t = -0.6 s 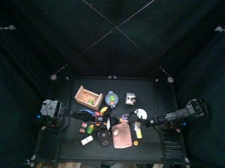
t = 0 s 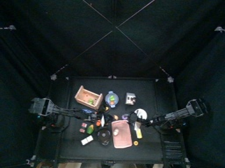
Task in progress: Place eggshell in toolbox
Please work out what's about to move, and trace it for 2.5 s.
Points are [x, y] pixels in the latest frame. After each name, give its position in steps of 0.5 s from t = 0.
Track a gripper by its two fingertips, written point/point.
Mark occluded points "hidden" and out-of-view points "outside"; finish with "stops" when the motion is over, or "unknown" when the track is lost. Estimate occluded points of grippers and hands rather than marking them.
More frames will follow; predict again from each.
tan eggshell half: [116, 117] [102, 109] hidden hidden hidden hidden
left gripper: [115, 120]/[116, 116] [101, 111]/[102, 107] [90, 103]/[91, 100] [89, 103]/[91, 100] stops

